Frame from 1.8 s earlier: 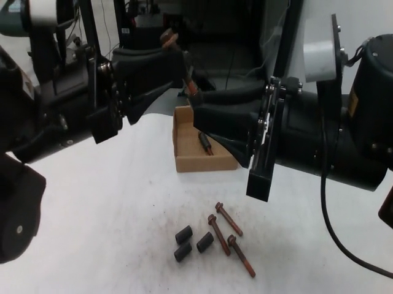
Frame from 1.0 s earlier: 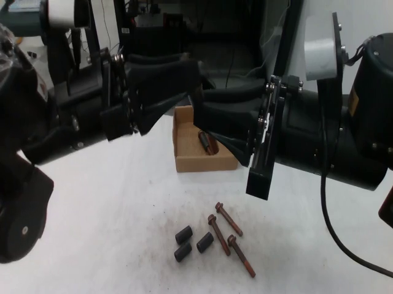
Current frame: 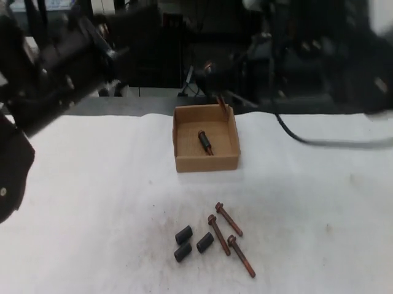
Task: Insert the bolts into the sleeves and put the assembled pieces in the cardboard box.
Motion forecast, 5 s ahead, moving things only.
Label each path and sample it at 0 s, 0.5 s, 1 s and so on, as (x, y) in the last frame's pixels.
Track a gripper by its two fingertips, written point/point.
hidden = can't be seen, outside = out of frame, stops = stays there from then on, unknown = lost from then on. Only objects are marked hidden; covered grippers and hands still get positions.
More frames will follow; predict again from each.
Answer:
rusty bolt: (216, 88) (210, 113) (214, 126) (223, 136) (227, 140) stops
black sleeve: (212, 80) (208, 108) (212, 122) (222, 132) (226, 136) stops
bolt with black sleeve: (206, 143) (206, 143) (202, 145) (192, 150) (188, 153) stops
left gripper: (160, 23)/(154, 12) (136, 129)/(134, 118) (126, 173)/(126, 161) (125, 174)/(125, 163) (122, 184)/(121, 173) (119, 194)/(119, 183) stops
right gripper: (200, 83)/(209, 73) (202, 110)/(211, 104) (207, 116)/(219, 111) (214, 106)/(234, 101) (229, 148)/(250, 137) (227, 192)/(244, 184) (224, 216)/(238, 210) (225, 224)/(239, 215) (224, 223)/(237, 214) stops

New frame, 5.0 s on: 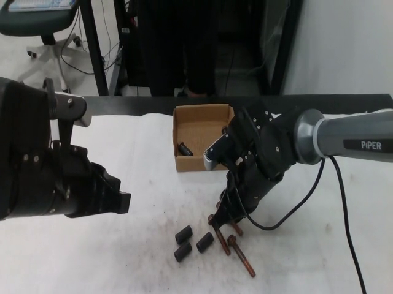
rusty bolt: (229, 219) (230, 215) (243, 134) (285, 142) (313, 146) (320, 145) (327, 144) stops
left gripper: (119, 194)/(119, 183) (120, 194)/(120, 184) (134, 187)/(127, 173) (174, 209)/(162, 198) (199, 227)/(186, 218) (204, 240)/(191, 230) (208, 253)/(196, 242) (209, 259)/(197, 246) (208, 259)/(197, 246) (207, 259)/(196, 245) (204, 256)/(195, 244)
right gripper: (225, 222)/(234, 215) (225, 216)/(233, 210) (233, 129)/(241, 119) (274, 134)/(281, 124) (302, 137)/(308, 127) (309, 136)/(315, 126) (316, 135)/(322, 124) stops

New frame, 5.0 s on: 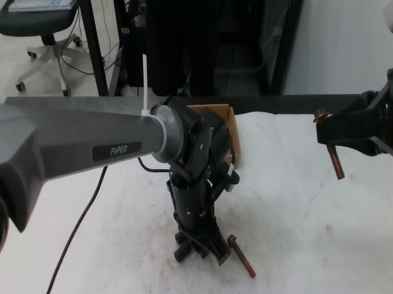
rusty bolt: (330, 143) (330, 143) (330, 143) (330, 143) (330, 143) (325, 118) (292, 46) (196, 43) (174, 25) (172, 22) (169, 29)
black sleeve: (203, 243) (203, 243) (203, 243) (203, 243) (207, 241) hidden (186, 89) (176, 87) (173, 91) (174, 98) (176, 103)
left gripper: (204, 256)/(195, 244) (204, 256)/(195, 244) (206, 256)/(195, 243) (206, 254)/(198, 244) (211, 254)/(201, 244) (211, 154)/(203, 147) (190, 100)/(183, 87) (183, 102)/(174, 87) (180, 106)/(172, 92) (180, 113)/(172, 100) (182, 117)/(174, 103)
right gripper: (319, 135)/(324, 124) (319, 135)/(324, 124) (319, 135)/(324, 124) (319, 135)/(324, 124) (319, 135)/(324, 124) (314, 108)/(320, 97) (283, 34)/(288, 22) (185, 26)/(190, 12) (161, 5)/(168, 0) (159, 4)/(165, 0) (156, 9)/(162, 1)

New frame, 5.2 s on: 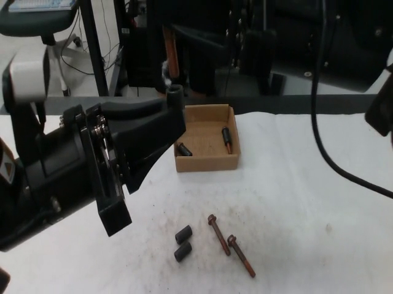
rusty bolt: (168, 31) (166, 35) (165, 38) (166, 58) (168, 92) (172, 101) (188, 92) (206, 122) (208, 136) (208, 144) (208, 145)
black sleeve: (177, 104) (176, 102) (173, 89) (170, 86) (167, 85) (172, 95) (189, 85) (207, 117) (209, 131) (208, 142) (208, 143)
left gripper: (183, 119)/(175, 105) (183, 117)/(174, 103) (180, 104)/(171, 89) (177, 100)/(168, 85) (175, 96)/(164, 82) (178, 103)/(169, 91) (191, 89)/(184, 82) (211, 120)/(202, 115) (207, 117)/(191, 114) (194, 101)/(165, 97) (140, 191)/(128, 184)
right gripper: (155, 11)/(161, 1) (152, 15)/(159, 3) (151, 19)/(157, 5) (150, 23)/(155, 7) (151, 27)/(154, 8) (169, 10)/(173, 0) (246, 12)/(249, 1) (279, 26)/(283, 13) (282, 69)/(286, 58) (284, 146)/(290, 137) (263, 201)/(273, 193)

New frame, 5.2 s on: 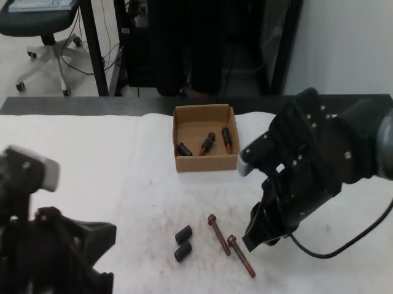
rusty bolt: (241, 256) (241, 256) (244, 253) (246, 252) (249, 248) (247, 179) (293, 142) (300, 138) (314, 128) stops
left gripper: (114, 236)/(111, 228) (108, 238)/(104, 229) (106, 251)/(102, 242) (106, 254)/(101, 245) (106, 254)/(101, 246) (149, 244)/(144, 233) (184, 197)/(168, 190) (197, 223)/(185, 214) (194, 232)/(182, 221) (189, 234)/(176, 222) (188, 245)/(174, 230)
right gripper: (253, 225)/(265, 218) (239, 249)/(255, 243) (240, 251)/(252, 243) (241, 251)/(251, 244) (243, 249)/(252, 242) (240, 176)/(249, 168) (282, 135)/(290, 124) (289, 131)/(296, 120) (305, 121)/(311, 110) stops

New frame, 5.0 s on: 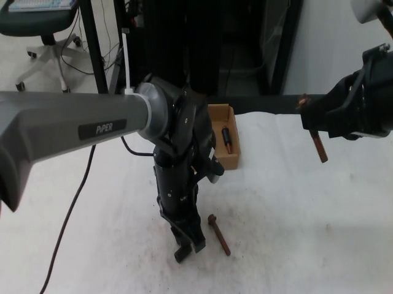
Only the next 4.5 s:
rusty bolt: (313, 129) (313, 129) (313, 129) (313, 129) (313, 129) (313, 129) (313, 129) (313, 129) (291, 58) (264, 32)
black sleeve: (184, 235) (184, 235) (184, 235) (184, 235) (182, 233) (185, 234) (185, 234) (184, 230) hidden (189, 164)
left gripper: (188, 245)/(174, 230) (188, 246)/(175, 231) (188, 247)/(175, 232) (187, 246)/(176, 232) (183, 239)/(174, 227) (189, 244)/(179, 232) (190, 245)/(180, 233) (186, 243)/(178, 232) (173, 141)/(166, 132) (195, 176)/(185, 158)
right gripper: (303, 121)/(310, 111) (303, 121)/(310, 111) (303, 121)/(310, 111) (303, 121)/(310, 111) (303, 121)/(310, 111) (303, 121)/(310, 111) (303, 121)/(310, 111) (303, 121)/(310, 111) (286, 48)/(290, 36) (264, 16)/(271, 7)

